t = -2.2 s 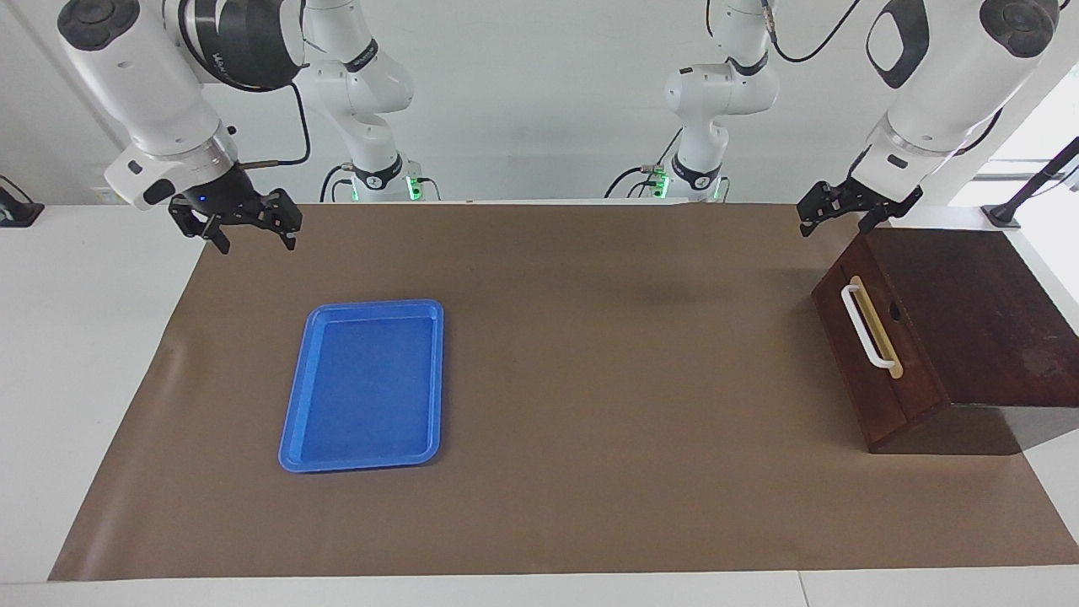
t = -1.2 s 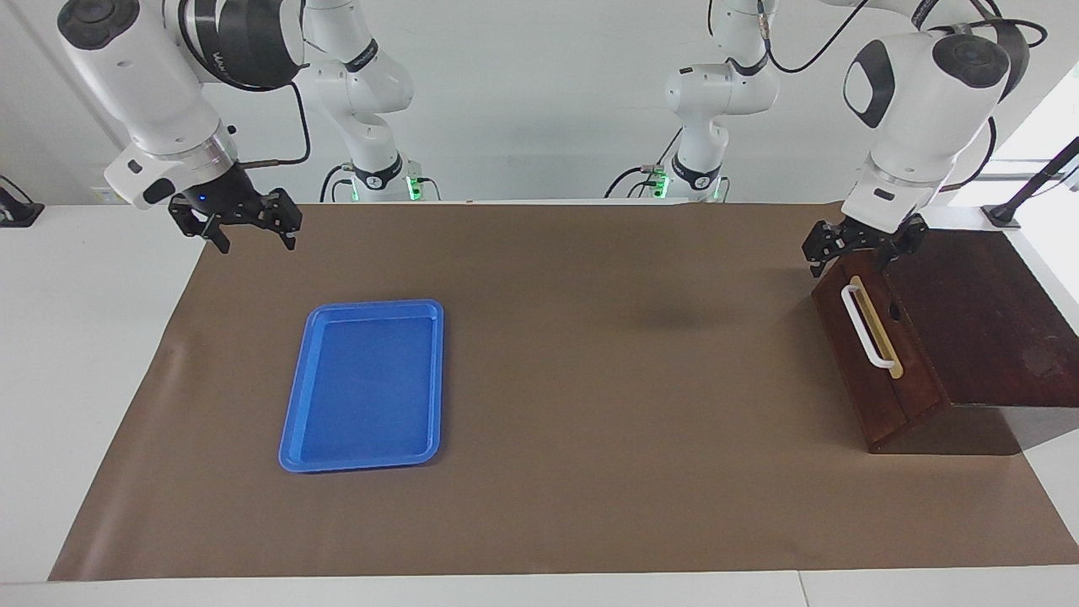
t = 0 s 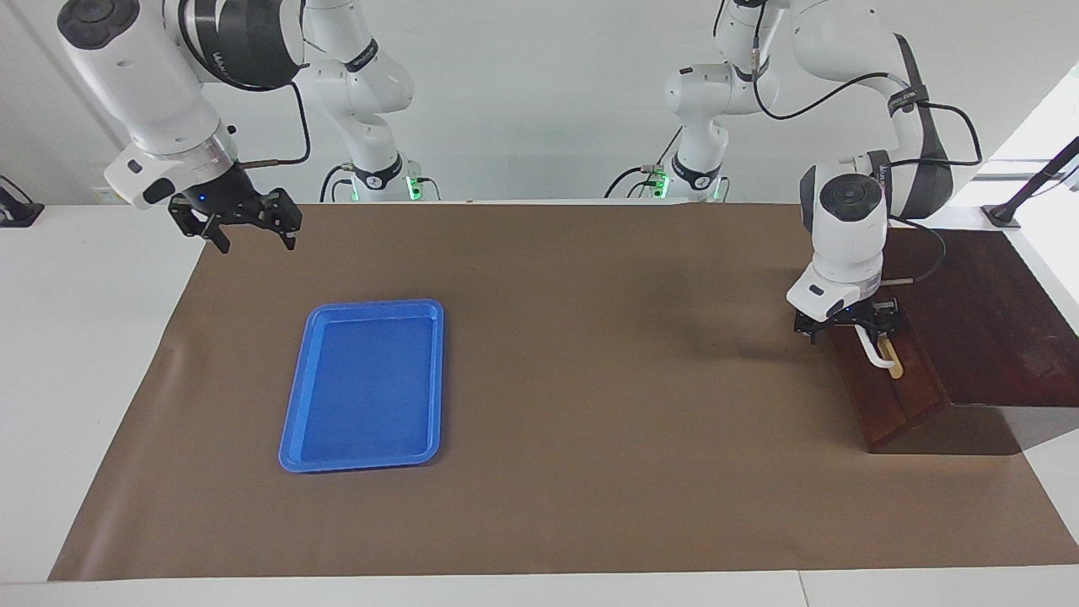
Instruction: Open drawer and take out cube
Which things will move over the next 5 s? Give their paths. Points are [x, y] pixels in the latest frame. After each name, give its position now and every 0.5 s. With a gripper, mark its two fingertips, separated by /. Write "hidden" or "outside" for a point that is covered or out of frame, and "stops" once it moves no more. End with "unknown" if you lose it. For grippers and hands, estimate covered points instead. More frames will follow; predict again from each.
wooden drawer with white handle: [932, 337] [907, 337] [871, 337] [864, 337] stops
robot's left gripper: [817, 340]/[874, 339] [815, 346]/[871, 344] [756, 361]/[808, 355] [738, 359]/[790, 355] [743, 349]/[797, 341] [814, 319]/[864, 300] [859, 317]/[881, 282] [865, 320]/[872, 282] [861, 327]/[864, 288] [863, 325]/[863, 302] [884, 315]/[882, 292]
robot's right gripper: [228, 249]/[290, 246] [228, 249]/[290, 246] [228, 249]/[290, 246] [229, 249]/[291, 245] [266, 251]/[322, 233] [354, 253]/[397, 221] [470, 233]/[483, 188] [517, 247]/[510, 206] [555, 254]/[542, 217] [576, 267]/[564, 228] [592, 267]/[577, 230]

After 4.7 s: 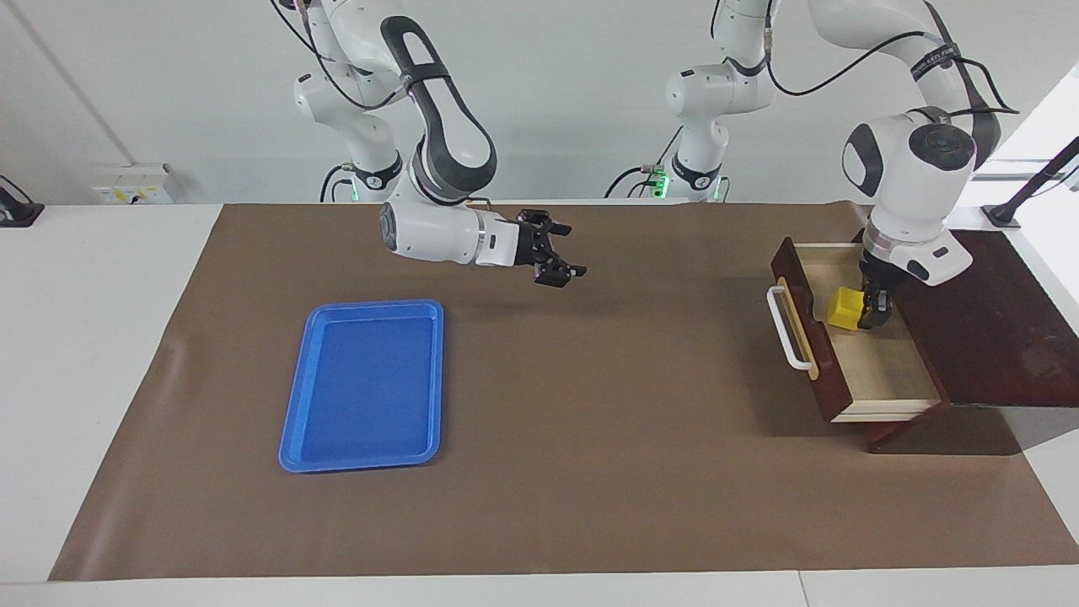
yellow cube: [846, 307] [859, 300] [824, 276] [716, 283] [694, 280] [672, 273] [655, 265] stops
robot's left gripper: [867, 324]/[867, 302] [897, 300]/[895, 275] [852, 292]/[846, 267] [742, 297]/[732, 272] [695, 289]/[687, 265] [683, 282]/[676, 258] [676, 279]/[669, 255] stops
robot's right gripper: [583, 271]/[570, 233] [591, 269]/[577, 232] [604, 271]/[592, 233] [626, 271]/[616, 232] [641, 275]/[633, 235] [648, 276]/[640, 237] [647, 287]/[641, 247] [651, 287]/[646, 247] [657, 279]/[653, 254] stops

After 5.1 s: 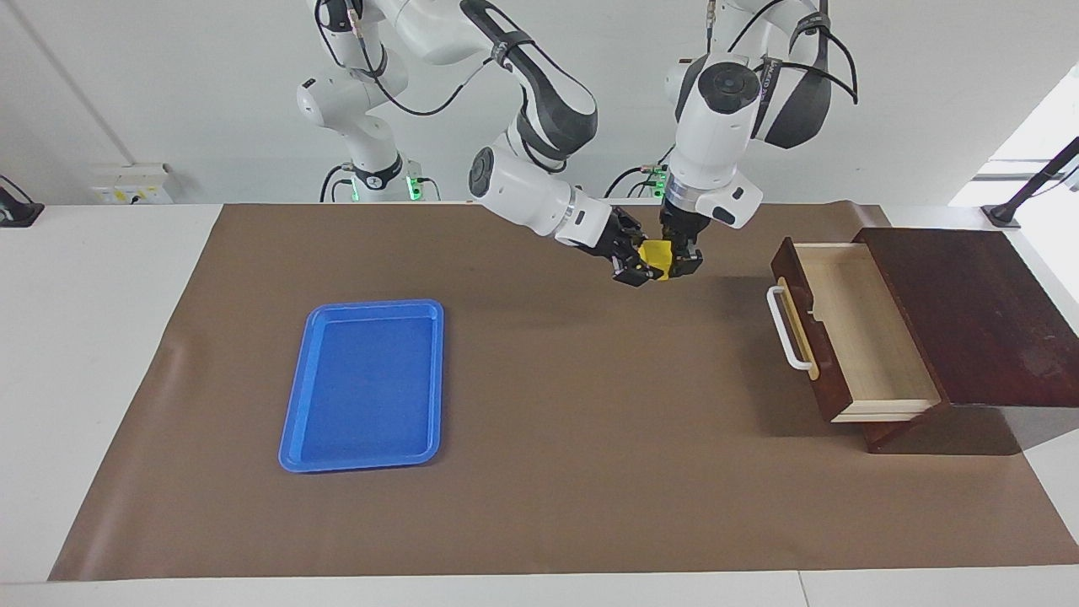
wooden drawer with white handle: [858, 337] [858, 337] [868, 337] [895, 337] [918, 337] [931, 337] stops
yellow cube: [654, 258] [658, 258] [625, 273] [535, 313] [462, 339] [410, 362] [388, 372] [382, 367] [371, 365] stops
robot's left gripper: [678, 275]/[669, 249] [745, 291]/[726, 251] [792, 332]/[770, 293] [837, 342]/[817, 303] [886, 335]/[860, 298] [891, 335]/[868, 297] [844, 328]/[836, 290] [825, 279]/[853, 250] [808, 256]/[857, 245] [804, 246]/[855, 238] [802, 239]/[856, 235]
robot's right gripper: [662, 276]/[658, 252] [663, 276]/[659, 251] [629, 297]/[626, 271] [542, 335]/[540, 307] [441, 366]/[444, 338] [395, 384]/[401, 357] [395, 396]/[400, 370] [387, 383]/[389, 359] [375, 382]/[378, 359] [369, 386]/[374, 348] [373, 380]/[378, 340]

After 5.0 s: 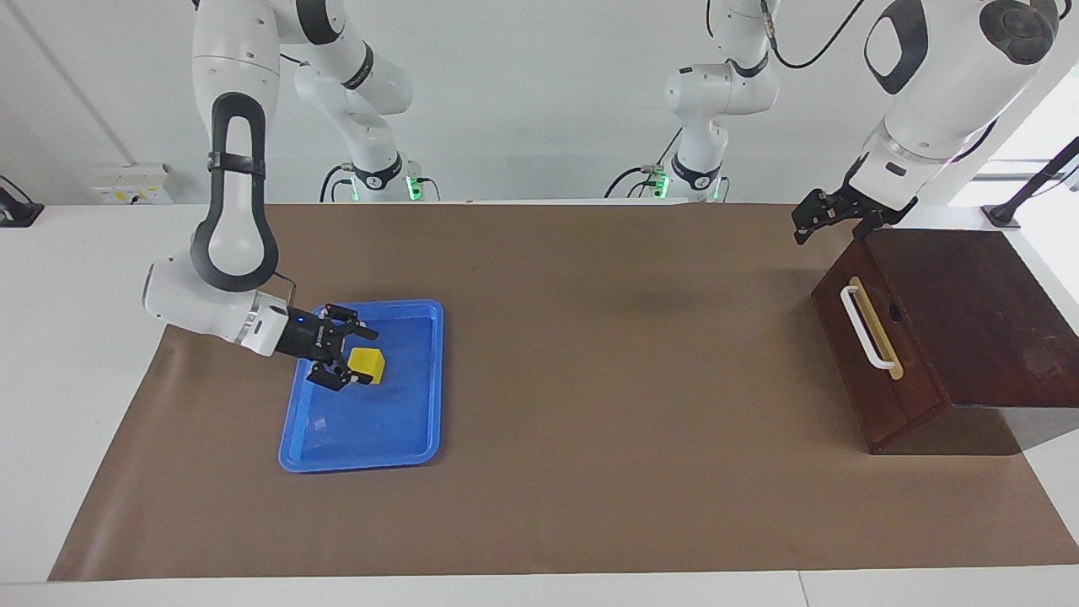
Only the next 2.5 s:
robot's right gripper: [373, 380]/[378, 339] [362, 342]/[375, 294] [316, 308]/[349, 260] [270, 238]/[327, 211] [242, 220]/[303, 217] [235, 230]/[296, 229]

